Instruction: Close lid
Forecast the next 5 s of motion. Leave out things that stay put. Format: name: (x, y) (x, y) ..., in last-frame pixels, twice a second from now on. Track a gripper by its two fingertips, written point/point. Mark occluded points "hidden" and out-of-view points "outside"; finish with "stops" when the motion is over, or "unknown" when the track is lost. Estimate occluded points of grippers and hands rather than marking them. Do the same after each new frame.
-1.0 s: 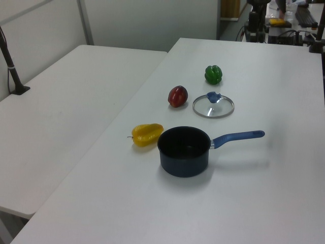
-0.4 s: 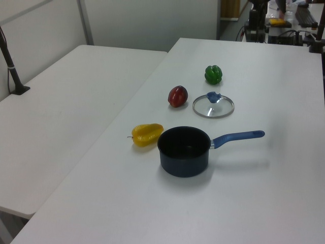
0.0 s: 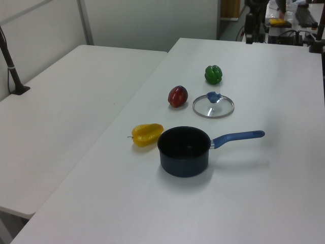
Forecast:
glass lid with blue knob: (213, 105) (213, 105) (213, 105) (213, 105) (213, 105) (213, 105) (213, 105) (212, 102) (209, 90) (201, 90) (192, 117)
gripper: (256, 34)/(249, 44) (243, 58)/(237, 68) (232, 75)/(223, 85) (223, 86)/(213, 95) (221, 91)/(211, 100) (218, 93)/(210, 100) (217, 94)/(210, 100) (217, 93)/(210, 99) (215, 79)/(209, 85) (205, 76)/(198, 83) (194, 101)/(188, 110)

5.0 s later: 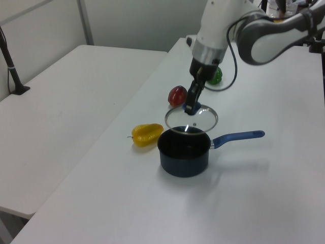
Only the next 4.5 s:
glass lid with blue knob: (191, 119) (184, 136) (183, 137) (183, 140) stops
gripper: (193, 103)/(188, 112) (186, 121)/(182, 131) (184, 122)/(180, 133) (184, 125)/(180, 136) (184, 126)/(180, 136) (184, 126)/(180, 137) (184, 126)/(180, 136) (185, 125)/(180, 137) (183, 107)/(175, 121) (210, 59)/(201, 71)

